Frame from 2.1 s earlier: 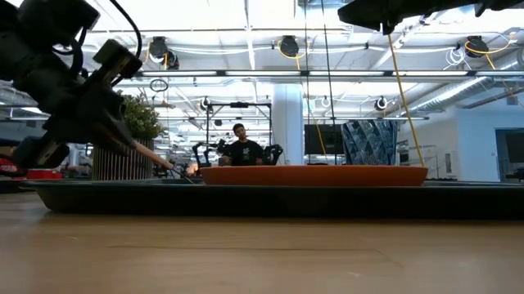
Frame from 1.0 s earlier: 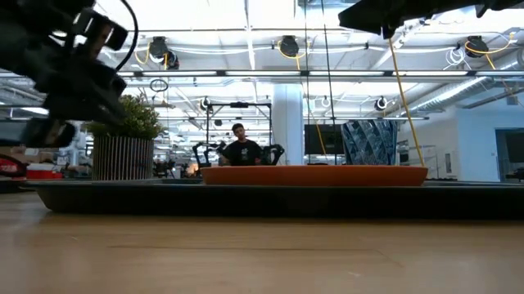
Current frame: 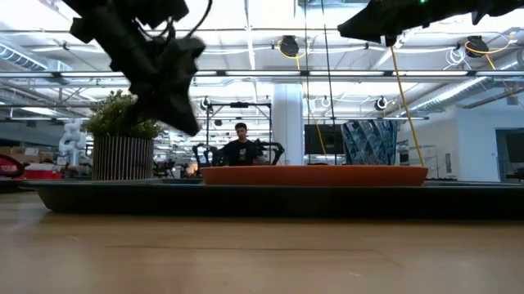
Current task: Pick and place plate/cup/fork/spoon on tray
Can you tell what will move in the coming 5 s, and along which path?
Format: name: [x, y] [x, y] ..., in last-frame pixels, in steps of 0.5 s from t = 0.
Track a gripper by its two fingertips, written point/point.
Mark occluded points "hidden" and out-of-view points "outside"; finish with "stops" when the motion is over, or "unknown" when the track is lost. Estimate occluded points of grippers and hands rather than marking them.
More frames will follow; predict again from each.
robot's left gripper: [198, 133]/[201, 129] [173, 125]/[174, 125] [173, 150]/[186, 149] [162, 180]/[180, 183] [164, 184]/[176, 186] [170, 188]/[181, 189] [155, 188]/[164, 191] [151, 189]/[155, 190] [155, 189]/[156, 189] [151, 186]/[165, 189] [165, 165]/[178, 166]

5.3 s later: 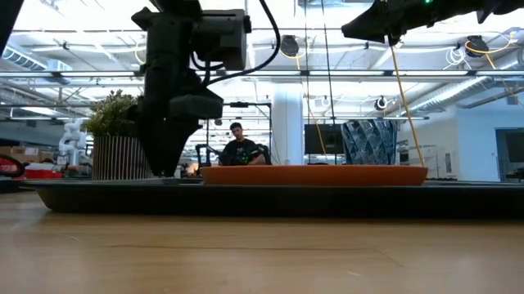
black tray: [283, 199] [283, 199] [283, 199] [280, 199] [277, 199] [272, 199] stops
orange plate: [314, 176] [314, 176] [314, 176] [311, 176] [308, 176] [303, 176] stops
robot's left gripper: [158, 174]/[169, 176] [170, 182]/[180, 184] [168, 191]/[177, 192] [170, 195]/[173, 195] [155, 202]/[159, 203] [142, 190]/[146, 191] [143, 189]/[148, 190] [135, 188]/[140, 189] [135, 188]/[142, 189] [130, 188]/[143, 190] [148, 167]/[163, 168]
robot's right gripper: [343, 30]/[345, 35] [343, 31]/[345, 36] [344, 35]/[347, 38] [344, 35]/[347, 38] [344, 35]/[347, 39] [344, 38]/[347, 41] [346, 45]/[349, 48] [347, 47]/[349, 50] [347, 48]/[349, 51] [348, 51]/[350, 52] [348, 53]/[350, 54]

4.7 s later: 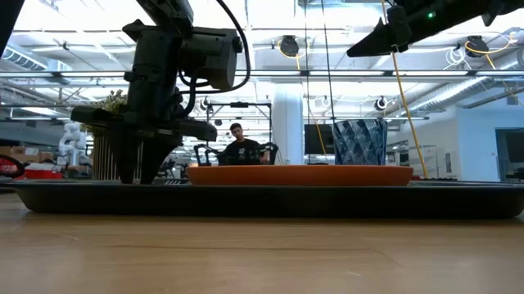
robot's left gripper: [129, 188]/[144, 190] [173, 145]/[187, 143] [158, 173]/[174, 172] [159, 197]/[174, 198] [153, 196]/[168, 198] [161, 197]/[164, 197] [175, 192]/[178, 193] [179, 192]/[183, 192] [176, 192]/[181, 192] [170, 191]/[184, 192] [171, 168]/[190, 167]

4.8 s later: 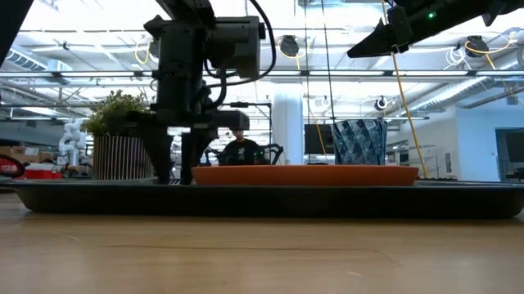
robot's left gripper: [166, 186]/[186, 187] [182, 123]/[199, 120] [206, 82]/[215, 84] [176, 83]/[181, 81] [134, 129]/[142, 131] [165, 147]/[171, 148] [181, 164]/[185, 165] [170, 185]/[172, 187] [165, 187]/[166, 190] [163, 189]/[163, 191] [160, 190]/[161, 192]
robot's right gripper: [349, 53]/[351, 55] [348, 52]/[350, 53] [336, 41]/[339, 43] [349, 70]/[354, 73] [409, 104]/[415, 106] [423, 107]/[429, 108] [425, 102]/[430, 103] stops

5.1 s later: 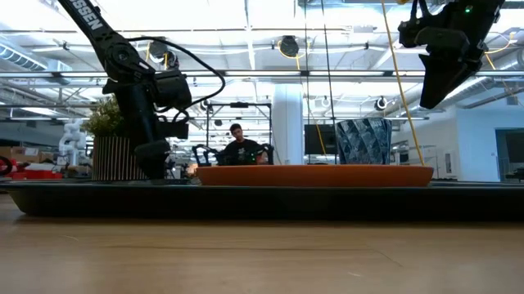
fork with wooden handle: [173, 183] [173, 183] [173, 183] [173, 183] [173, 183] [173, 183] [173, 183] [168, 183] [159, 184] stops
black tray: [272, 201] [272, 201] [272, 201] [272, 201] [272, 201] [272, 201] [272, 201] [265, 201] [254, 202] [250, 202] [250, 202]
orange plate: [315, 176] [315, 176] [315, 176] [315, 176] [315, 176] [315, 176] [315, 176] [309, 176] [298, 176] [294, 176] [294, 176]
blue patterned cup: [363, 149] [363, 149] [363, 149] [363, 149] [363, 149] [363, 149] [363, 149] [360, 149] [354, 149] stops
robot's left gripper: [160, 190]/[161, 192] [167, 174]/[169, 176] [171, 132]/[175, 133] [165, 133]/[168, 134] [164, 134]/[168, 135] [161, 137]/[165, 138] [159, 138]/[163, 139] [162, 137]/[165, 138] [157, 139]/[161, 140] [88, 157]/[91, 158] [34, 196]/[27, 197]
robot's right gripper: [426, 102]/[431, 103] [428, 103]/[433, 104] [441, 115]/[446, 116] [498, 124]/[500, 129] [507, 183]/[513, 183] [499, 182]/[499, 182] [493, 198]/[493, 198] [442, 184]/[442, 184] [452, 191]/[452, 191] [486, 187]/[486, 187] [492, 173]/[492, 173]

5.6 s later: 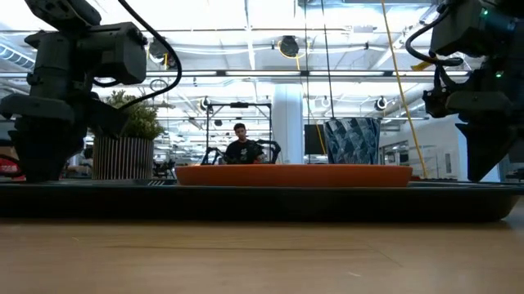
fork with wooden handle: [156, 184] [171, 184] [177, 184] stops
black tray: [250, 202] [270, 202] [279, 202] stops
orange plate: [294, 176] [321, 176] [334, 176] stops
blue patterned cup: [352, 149] [365, 149] [373, 149] stops
robot's left gripper: [46, 199]/[40, 198] [67, 198]/[62, 196] [64, 198]/[59, 197] [62, 197]/[56, 198] [113, 132]/[112, 133] [141, 51]/[139, 43] [123, 37]/[114, 27] [129, 74]/[127, 72] [133, 93]/[133, 93] [134, 89]/[134, 89] [128, 76]/[128, 76]
robot's right gripper: [476, 172]/[476, 172] [476, 173]/[476, 173] [468, 171]/[468, 171] [464, 176]/[464, 176] [459, 131]/[459, 131] [412, 32]/[412, 32] [425, 12]/[425, 12] [427, 29]/[427, 29] [424, 62]/[424, 62] stops

